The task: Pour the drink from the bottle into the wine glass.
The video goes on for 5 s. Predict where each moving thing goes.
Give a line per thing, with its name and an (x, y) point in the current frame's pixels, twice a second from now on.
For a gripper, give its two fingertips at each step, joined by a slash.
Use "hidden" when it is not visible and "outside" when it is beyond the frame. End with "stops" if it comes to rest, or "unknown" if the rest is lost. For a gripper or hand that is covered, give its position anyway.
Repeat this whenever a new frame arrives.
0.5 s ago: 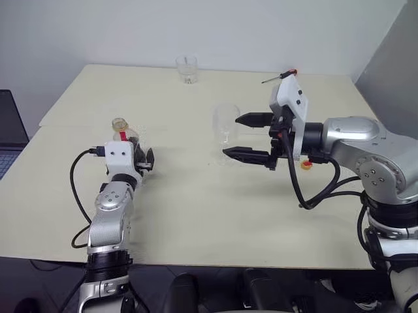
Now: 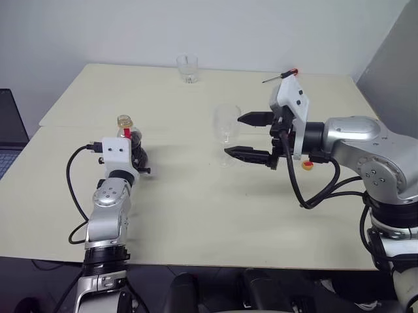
plastic drink bottle with red label: (132, 143) (152, 119) (173, 96) (190, 79) (194, 85) (197, 87) (202, 86) (201, 88) (200, 89) (201, 86) (202, 83)
left gripper: (123, 144)/(143, 147) (141, 118)/(159, 124) (159, 92)/(175, 102) (176, 74)/(191, 86) (185, 77)/(193, 92) (190, 78)/(195, 94) (199, 76)/(198, 93) (200, 79)/(197, 95) (200, 80)/(196, 96) (203, 77)/(195, 93) (205, 73)/(194, 89)
right gripper: (237, 119)/(224, 150) (255, 125)/(238, 153) (272, 131)/(252, 156) (286, 136)/(263, 159) (283, 130)/(260, 154) (281, 129)/(258, 154) stops

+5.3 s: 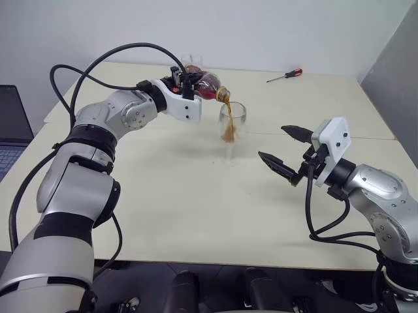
plastic drink bottle with red label: (202, 83) (200, 81) (200, 79) (201, 78) (200, 78) (193, 81) (174, 89) (156, 97) (146, 127) stops
left gripper: (204, 73)/(194, 89) (202, 73)/(193, 88) (201, 72)/(192, 87) (201, 70)/(192, 85) (201, 70)/(192, 85) (192, 74)/(187, 87) (169, 85)/(175, 92) (147, 97)/(163, 98) (135, 129)/(155, 127) (127, 135)/(159, 138) (128, 136)/(156, 146)
right gripper: (281, 127)/(258, 152) (280, 128)/(258, 152) (280, 128)/(257, 153) (279, 128)/(257, 153) (278, 130)/(256, 154) (277, 129)/(256, 154) (278, 127)/(257, 151) (279, 125)/(258, 149) (276, 122)/(255, 147) (270, 125)/(251, 150) (269, 124)/(253, 151)

